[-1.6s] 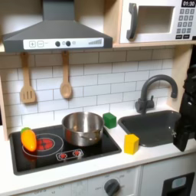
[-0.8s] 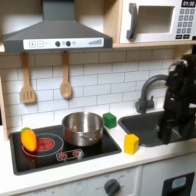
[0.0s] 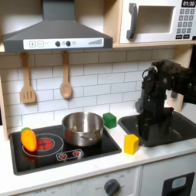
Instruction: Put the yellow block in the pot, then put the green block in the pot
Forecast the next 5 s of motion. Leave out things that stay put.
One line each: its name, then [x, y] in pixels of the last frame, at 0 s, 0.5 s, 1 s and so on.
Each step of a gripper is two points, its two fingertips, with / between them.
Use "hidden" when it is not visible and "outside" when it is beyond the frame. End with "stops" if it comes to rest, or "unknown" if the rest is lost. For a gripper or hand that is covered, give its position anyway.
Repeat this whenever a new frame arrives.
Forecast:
gripper: [145, 137]/[160, 131] [135, 137]/[150, 133] [131, 138]/[145, 134] [125, 142]/[139, 137] [123, 142]/[138, 138] [125, 142]/[139, 137] [125, 142]/[139, 138] [124, 145]/[138, 140] [124, 146]/[138, 141] [123, 151]/[137, 146] [122, 153]/[136, 148]

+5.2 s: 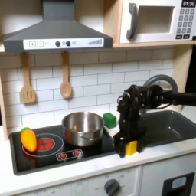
yellow block: [130, 145] [130, 145] [130, 145] [130, 145] [130, 145] [131, 146] [128, 141] [122, 128] [114, 120] [104, 116] [97, 116]
gripper: [121, 154]/[136, 149] [122, 152]/[136, 147] [122, 152]/[136, 147] [122, 152]/[136, 147] [122, 152]/[135, 147] [124, 151]/[134, 147] [124, 145]/[135, 141] [120, 133]/[131, 128] [106, 124]/[117, 118] [97, 122]/[108, 116] [89, 117]/[99, 112]

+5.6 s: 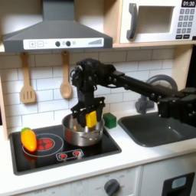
yellow block: [90, 117] [85, 122] [82, 126] [85, 129] [86, 132] stops
gripper: [83, 123]/[94, 118] [76, 127]/[86, 122] [75, 132]/[86, 128] [78, 134]/[89, 130] [78, 135]/[92, 130] [80, 128]/[94, 123] [86, 116]/[100, 111] [99, 114]/[112, 109] [106, 116]/[119, 112] [108, 121]/[120, 117] [105, 123]/[117, 119]

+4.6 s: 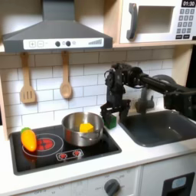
yellow block: [86, 132] [87, 132] [88, 132] [92, 128] hidden hidden hidden hidden [93, 131] stops
steel pot: [83, 129] [83, 129] [84, 129] [89, 126] [90, 124] [90, 125] [89, 128] [88, 130] stops
gripper: [107, 122]/[120, 118] [105, 122]/[117, 118] [105, 122]/[117, 118] [106, 122]/[118, 118] [106, 122]/[118, 118] [107, 120]/[119, 116] [106, 114]/[119, 110] [107, 115]/[119, 111] [106, 118]/[118, 114] [107, 120]/[119, 116] [108, 121]/[119, 116]

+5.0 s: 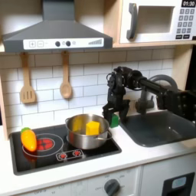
gripper: [108, 121]/[119, 116] [108, 121]/[119, 116] [108, 120]/[119, 116] [103, 113]/[115, 110] [102, 115]/[114, 112] [104, 121]/[116, 117] [105, 121]/[117, 117] [103, 116]/[115, 112] [102, 116]/[113, 112] [105, 117]/[116, 113] [106, 120]/[117, 116]

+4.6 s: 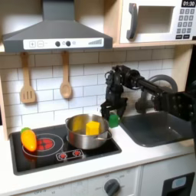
green block: [112, 120] [113, 120] [113, 117] [114, 110] [116, 105] [119, 102] [117, 101] [111, 106] [106, 111] [97, 111] [90, 114]
gripper: [105, 118]/[117, 114] [106, 120]/[117, 116] [108, 121]/[115, 118] [108, 112]/[114, 110] [110, 100]/[116, 98] [113, 102]/[119, 100] [110, 100]/[116, 98] [104, 109]/[111, 107] [98, 111]/[105, 109] [89, 110]/[95, 107] [82, 115]/[88, 112]

